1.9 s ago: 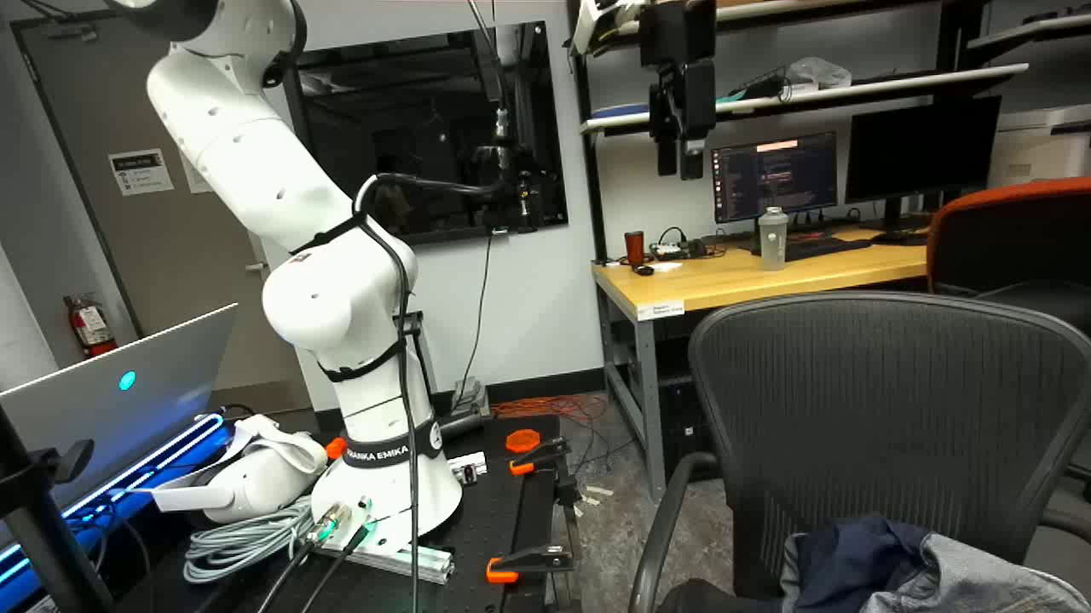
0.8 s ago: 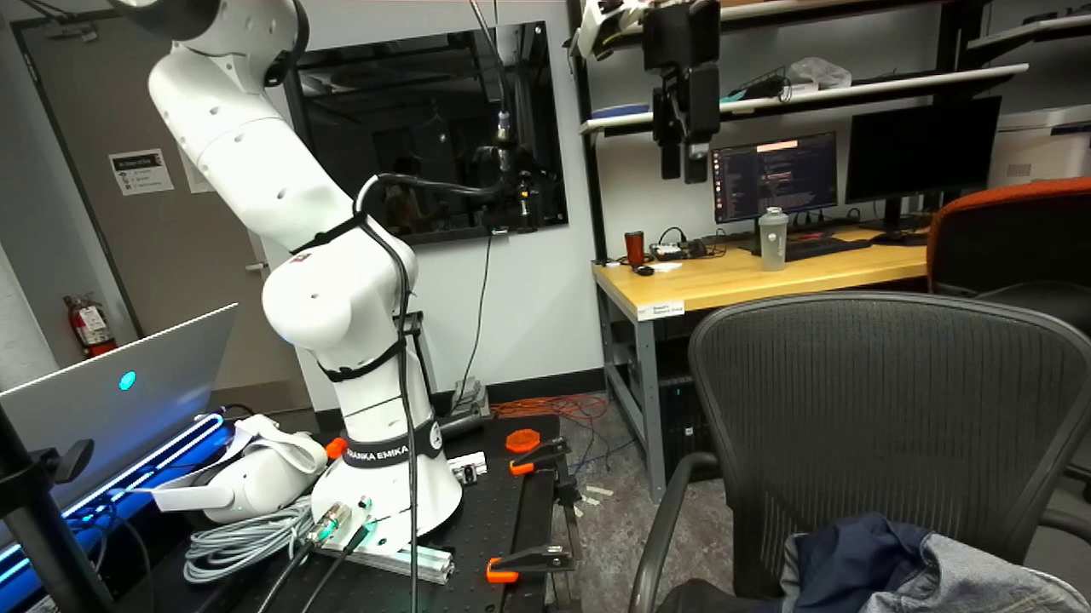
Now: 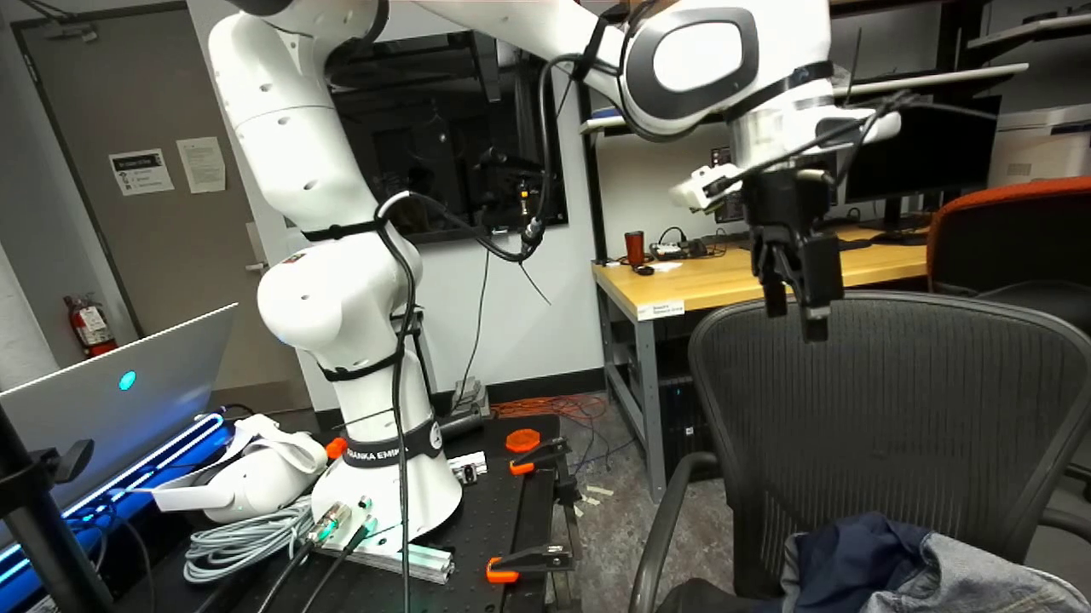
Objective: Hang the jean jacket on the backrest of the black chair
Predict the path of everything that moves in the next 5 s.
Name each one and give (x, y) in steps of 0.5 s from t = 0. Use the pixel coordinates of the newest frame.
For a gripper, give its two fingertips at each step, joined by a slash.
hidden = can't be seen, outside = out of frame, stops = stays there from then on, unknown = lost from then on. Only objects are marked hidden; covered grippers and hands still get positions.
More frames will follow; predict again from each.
gripper: (814, 337)/(778, 315) (886, 414)/(841, 381) (894, 417)/(847, 383) (927, 499)/(874, 454) (926, 501)/(870, 458) (930, 501)/(873, 458) (913, 540)/(867, 492) (937, 562)/(892, 512) (968, 568)/(920, 518) (967, 600)/(923, 546) (964, 599)/(943, 575)

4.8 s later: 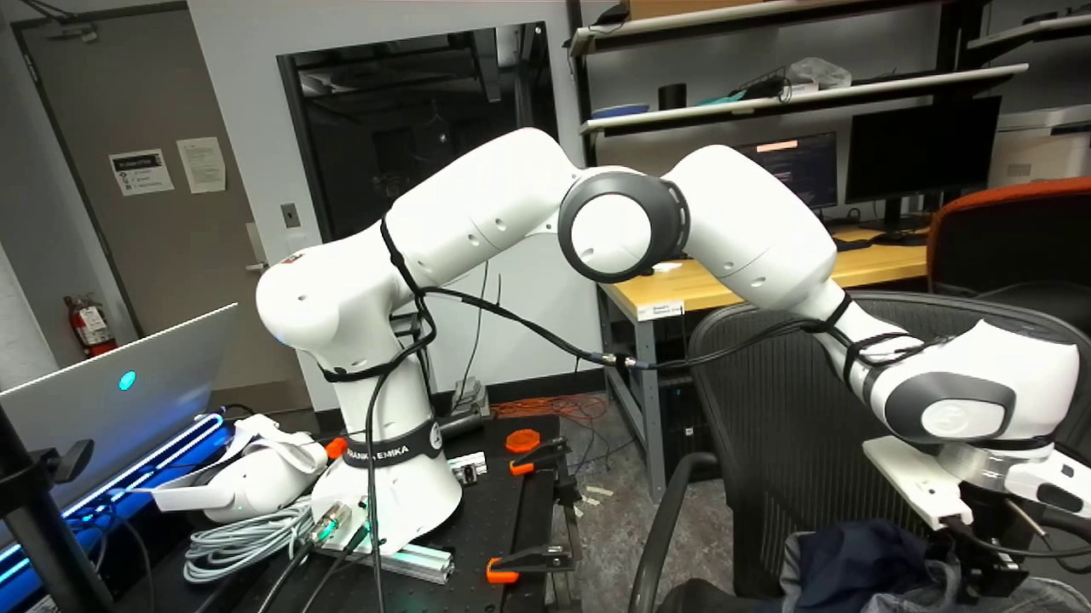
blue jean jacket: (917, 586) (924, 581) (932, 576) (948, 545) (953, 497) (954, 446) (928, 398) (902, 370) (888, 362) (874, 340) (864, 371)
gripper: (965, 603)/(934, 566) (963, 591)/(958, 587) (969, 547)/(965, 544) (999, 454)/(995, 451) (974, 343)/(970, 342) (930, 244)/(927, 243) (904, 166)/(900, 166) (876, 136)/(873, 136) (852, 134)/(849, 134) (842, 107)/(839, 107) (827, 95)/(825, 95)

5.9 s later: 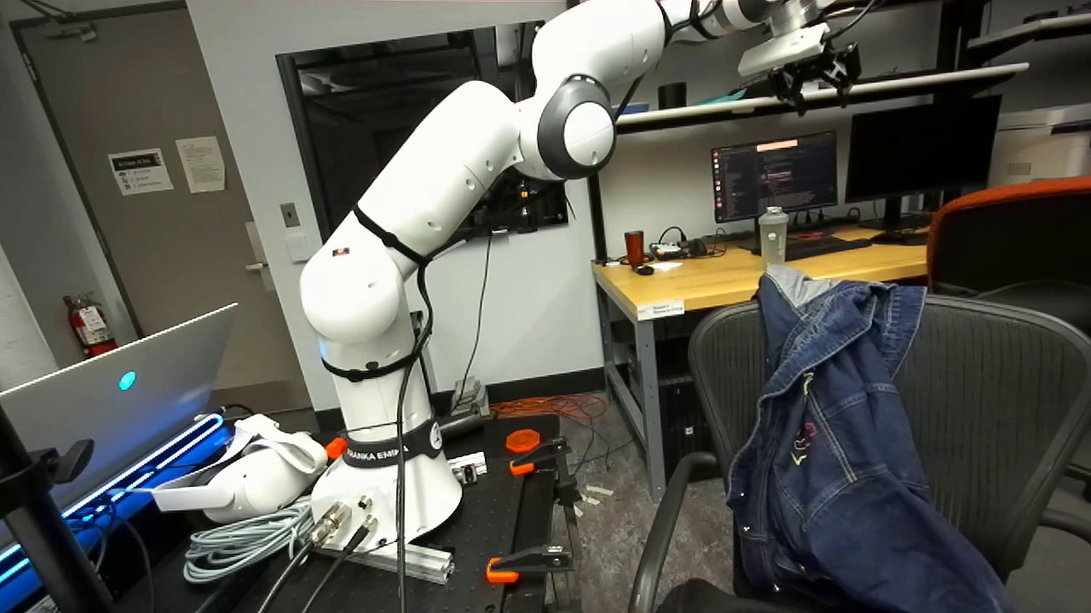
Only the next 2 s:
gripper: (847, 103)/(809, 111) (872, 100)/(820, 112) (893, 89)/(834, 103) (891, 84)/(828, 101) (879, 100)/(816, 115)

